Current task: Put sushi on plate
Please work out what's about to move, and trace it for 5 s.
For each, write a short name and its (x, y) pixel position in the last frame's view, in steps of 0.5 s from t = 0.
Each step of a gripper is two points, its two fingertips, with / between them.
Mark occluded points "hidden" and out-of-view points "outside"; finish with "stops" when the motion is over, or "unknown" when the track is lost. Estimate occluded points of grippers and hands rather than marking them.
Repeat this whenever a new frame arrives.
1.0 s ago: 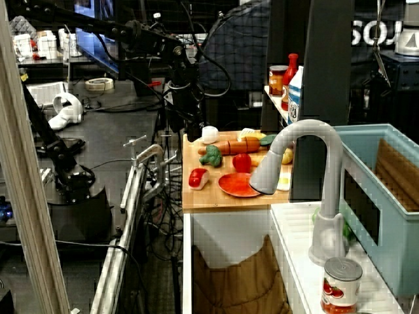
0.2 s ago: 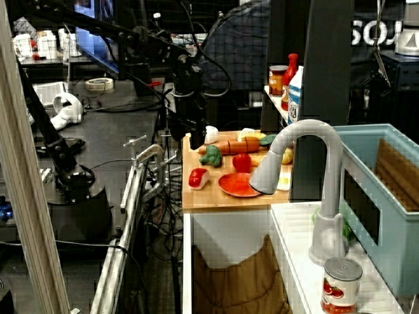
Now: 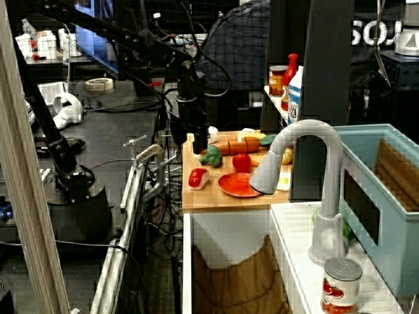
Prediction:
red and white toy sushi: (199, 179) (199, 179) (199, 179) (198, 179) (197, 179) (195, 178) (192, 178) (197, 157) (206, 154) (225, 161) (239, 171)
black robot gripper: (179, 145)/(198, 154) (185, 149)/(204, 158) (187, 154)/(206, 164) (187, 164)/(206, 174) (187, 172)/(206, 183) (186, 173)/(202, 183) (185, 173)/(200, 183) (190, 153)/(205, 162) (198, 150)/(213, 158) (217, 157)/(233, 166) (228, 161)/(246, 171)

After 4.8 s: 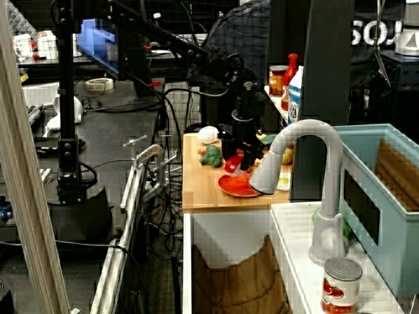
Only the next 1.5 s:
red and white toy sushi: (236, 165) (243, 180) (244, 183) (244, 183)

